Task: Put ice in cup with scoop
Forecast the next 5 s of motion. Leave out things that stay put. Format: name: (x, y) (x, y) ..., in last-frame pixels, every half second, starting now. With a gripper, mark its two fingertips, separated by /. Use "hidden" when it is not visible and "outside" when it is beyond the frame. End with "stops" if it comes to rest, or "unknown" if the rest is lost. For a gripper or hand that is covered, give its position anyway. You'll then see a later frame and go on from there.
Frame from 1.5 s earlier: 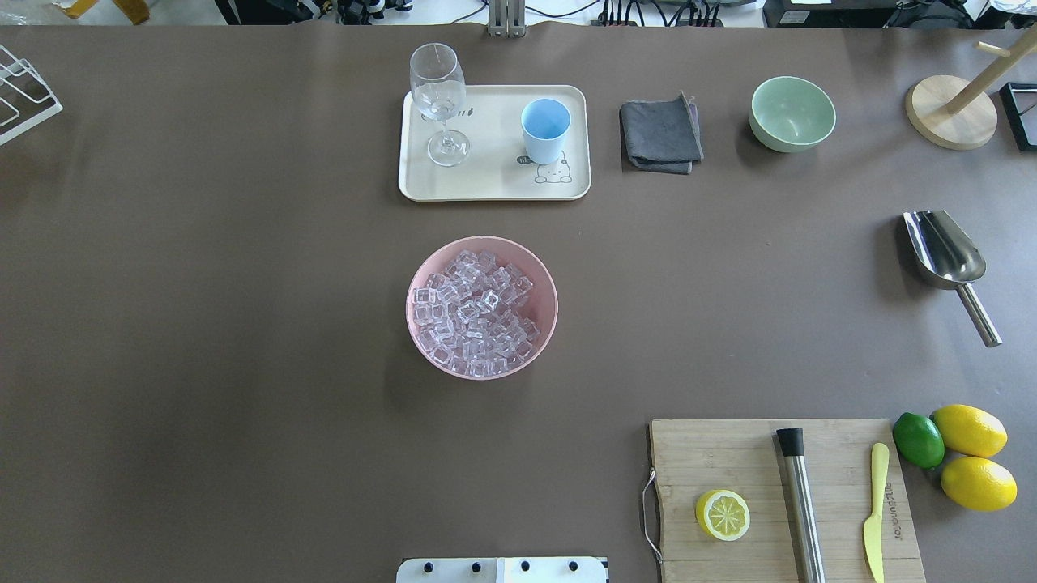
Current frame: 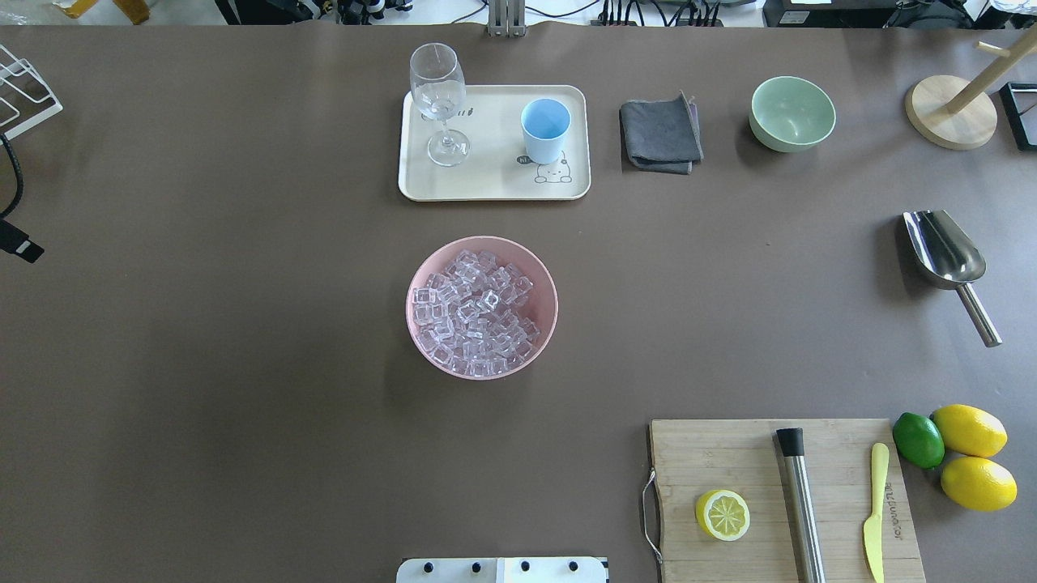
metal scoop: (949, 264) (949, 264) (949, 264) (949, 264) (949, 264) (949, 264) (949, 264) (950, 264) (956, 264) (939, 269) (931, 242)
left gripper: outside outside (203, 282)/(209, 335) (242, 272)/(246, 329) (298, 266)/(295, 329) (373, 287)/(368, 350) (387, 291)/(386, 354) (398, 293)/(399, 356) (407, 298)/(407, 360) stops
right gripper: outside outside (964, 290)/(974, 279) (956, 297)/(965, 286) (953, 314)/(959, 304) (953, 329)/(958, 320) (953, 332)/(958, 322) (953, 334)/(960, 324) (962, 335)/(969, 325) (966, 341)/(974, 333) (980, 316)/(989, 307)

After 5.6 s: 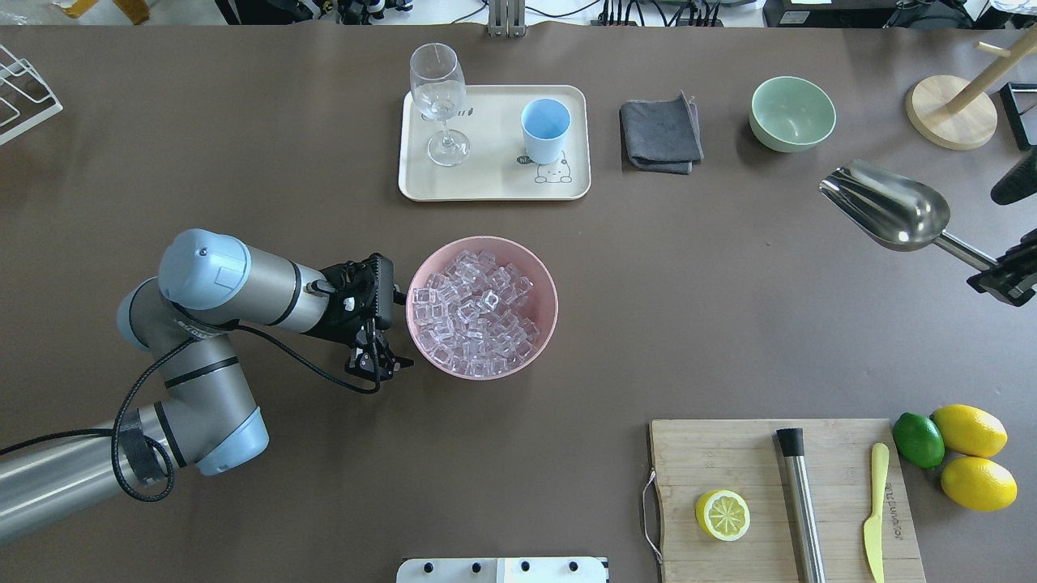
metal scoop: (901, 217) (792, 230) (691, 243) (652, 262) (621, 281) (596, 290) (574, 293) (556, 295) (545, 297) (535, 299) (523, 300)
right gripper: (971, 285)/(979, 275) (878, 270)/(883, 259) (793, 258)/(795, 245) (741, 270)/(742, 258) (696, 285)/(696, 274) (666, 293)/(666, 282) (642, 294)/(642, 282) (624, 295)/(624, 282) (620, 297)/(619, 283) (612, 299)/(610, 285) (598, 301)/(596, 287)

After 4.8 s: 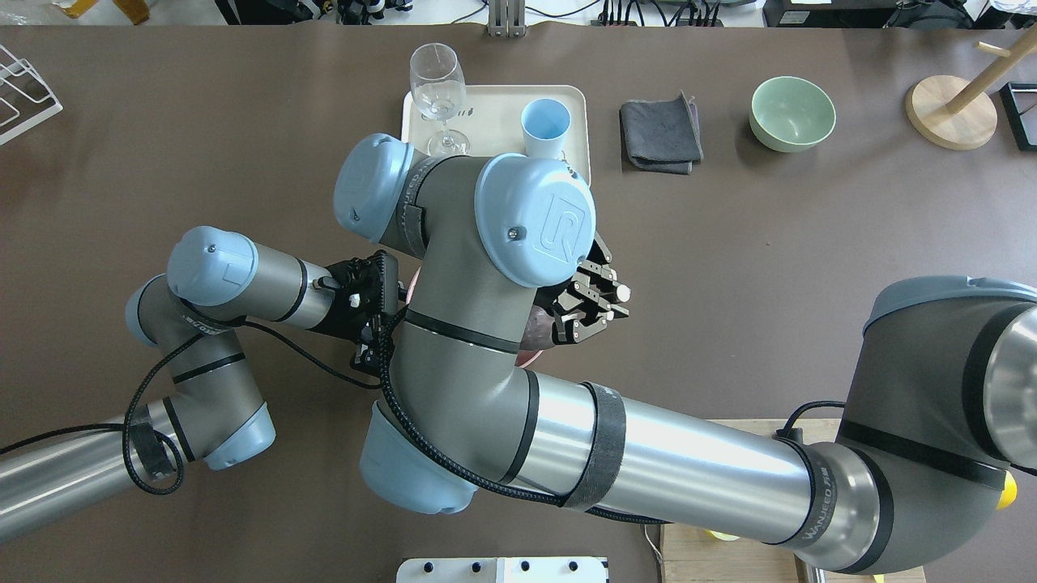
metal scoop: (528, 300) (516, 300) (510, 300) (509, 300) (509, 300) (508, 297) (507, 295) (508, 292) (509, 287) (507, 279) (509, 267)
small heap of clear ice cubes: hidden hidden (447, 296) (447, 295) (447, 293) (448, 292) (449, 290) (452, 288) (454, 283) (454, 272) (458, 258)
right gripper: (604, 301)/(603, 287) (588, 301)/(586, 287) (583, 305)/(583, 292) (582, 306)/(582, 293) (580, 308)/(582, 295) (579, 306)/(581, 293) (579, 305)/(580, 292) (583, 302)/(584, 289) (586, 300)/(587, 287) (590, 296)/(592, 283) (596, 291)/(600, 278)

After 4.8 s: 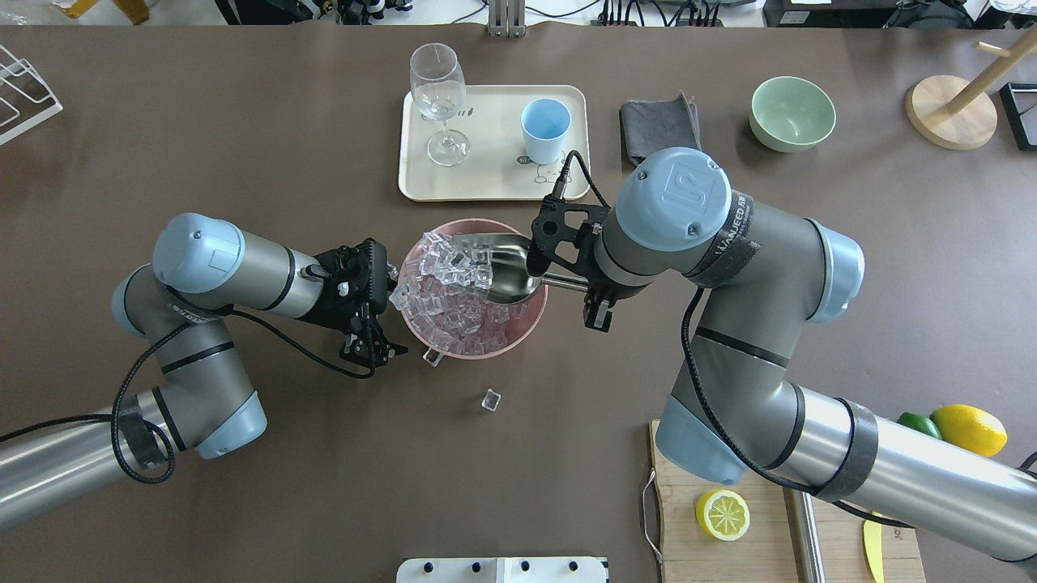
metal scoop: (506, 270) (513, 261) (521, 251) (548, 217) (578, 179) (603, 149) (621, 128) (617, 129) (614, 131) stops
small heap of clear ice cubes: (455, 262) (463, 252) (471, 241) (502, 205) (537, 165) (565, 133) (586, 110) (588, 120) (584, 125) (566, 126) (545, 125)
left gripper: (405, 287)/(408, 350) (406, 287)/(409, 351) (407, 287)/(410, 351) (402, 282)/(401, 346) (397, 277)/(391, 339) (384, 274)/(378, 337) (364, 274)/(362, 341) (315, 262)/(316, 330) (256, 238)/(261, 303) (224, 223)/(230, 287) outside
right gripper: (595, 293)/(598, 280) (598, 288)/(602, 276) (602, 282)/(607, 271) (626, 255)/(631, 244) (652, 225)/(658, 214) (668, 196)/(675, 184) (673, 167)/(680, 156) (669, 160)/(674, 148) (664, 158)/(669, 146) (657, 152)/(661, 141) (654, 145)/(657, 133)

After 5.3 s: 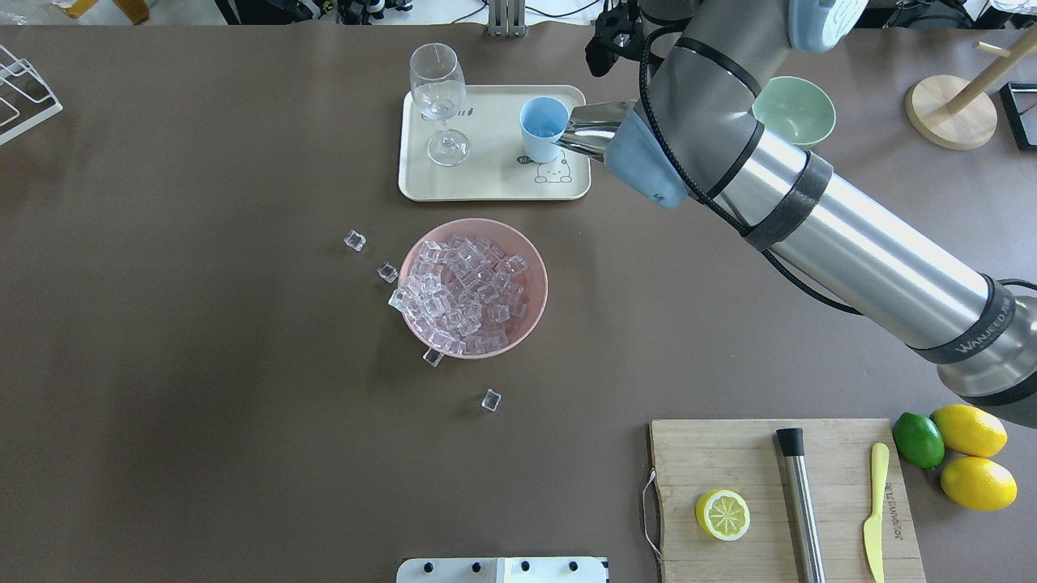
metal scoop: (611, 131) (635, 136) (737, 162) (892, 225) (937, 245) (949, 252) (961, 263) (957, 272) stops
right gripper: (658, 142)/(661, 131) (694, 152)/(698, 140) (776, 200)/(785, 190) (910, 296)/(918, 283) (949, 314)/(956, 301) (962, 323)/(968, 312) (978, 332)/(983, 321) (975, 331)/(982, 319) (974, 330)/(980, 317) outside outside

